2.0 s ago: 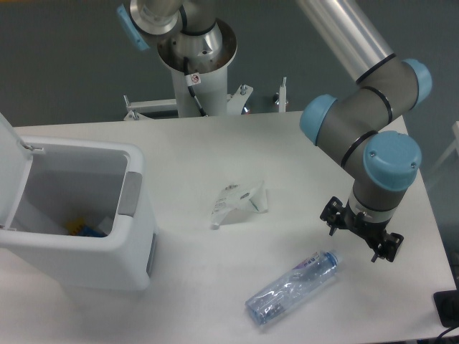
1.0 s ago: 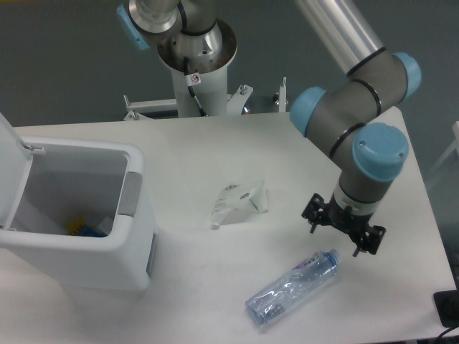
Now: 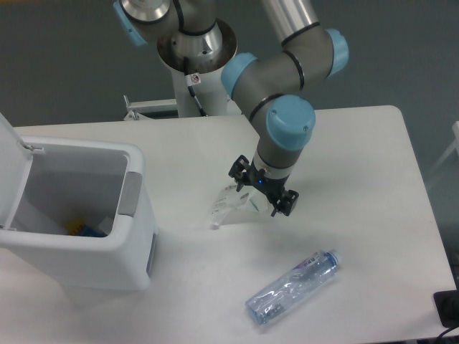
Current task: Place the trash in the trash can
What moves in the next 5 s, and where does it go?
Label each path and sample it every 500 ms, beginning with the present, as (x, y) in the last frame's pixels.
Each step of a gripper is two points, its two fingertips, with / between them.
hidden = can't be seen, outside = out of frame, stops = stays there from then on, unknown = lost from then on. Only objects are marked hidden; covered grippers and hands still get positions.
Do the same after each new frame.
crumpled white wrapper: (239, 202) (239, 202) (237, 202) (240, 211) (250, 225) (255, 228) (231, 221) (171, 200) (110, 185) (91, 201) (104, 218)
gripper: (273, 213)/(241, 190) (268, 202)/(237, 180) (251, 191)/(240, 183) (251, 196)/(249, 195) (259, 208)/(259, 208) (272, 216)/(272, 216) (255, 205)/(255, 205) (209, 181)/(209, 181) (120, 147)/(118, 146) (99, 164)/(72, 146) (162, 198)/(110, 170)

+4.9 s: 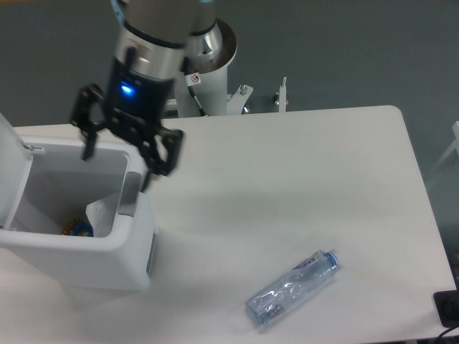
clear plastic bottle: (293, 288) (293, 288) (293, 288) (293, 288) (293, 288) (293, 288) (291, 281) (290, 271) (280, 258) (246, 248) (195, 234)
gripper: (135, 183)/(84, 153) (231, 238)/(180, 213) (265, 272)/(225, 245) (273, 303)/(240, 272) (275, 316)/(245, 284) (272, 322)/(243, 291) (265, 318)/(245, 298) (262, 313)/(249, 300) (269, 295)/(255, 285) (235, 286)/(216, 277) (196, 275)/(173, 261)

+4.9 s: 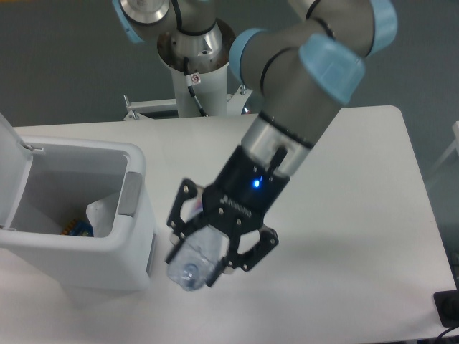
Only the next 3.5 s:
clear plastic bottle: (203, 240) (132, 183) (73, 183) (51, 188) (70, 196) stops
gripper: (200, 278)/(177, 265) (135, 211)/(112, 185) (37, 191)/(18, 160) (5, 218)/outside (37, 238)/(7, 173) (196, 246)/(153, 192) (350, 248)/(300, 238) (366, 222)/(320, 207)

